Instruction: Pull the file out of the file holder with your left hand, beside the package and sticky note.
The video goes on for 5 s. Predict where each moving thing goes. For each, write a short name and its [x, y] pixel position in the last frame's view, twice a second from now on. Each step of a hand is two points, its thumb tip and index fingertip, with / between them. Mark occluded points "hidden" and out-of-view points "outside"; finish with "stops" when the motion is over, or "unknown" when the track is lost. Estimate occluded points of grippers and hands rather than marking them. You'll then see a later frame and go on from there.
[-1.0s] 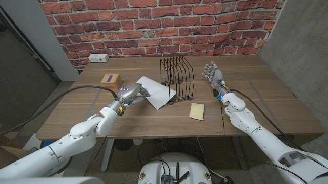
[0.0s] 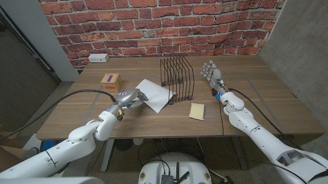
left robot hand: [145, 101]/[149, 100] [145, 102]/[149, 101] [145, 103]/[149, 102] [145, 103]/[148, 101] [145, 104]/[145, 99] [145, 103]/[143, 97] [145, 100]/[143, 94] [145, 97]/[142, 90] [144, 89]/[141, 84] [142, 83]/[140, 78] [141, 77]/[139, 73]

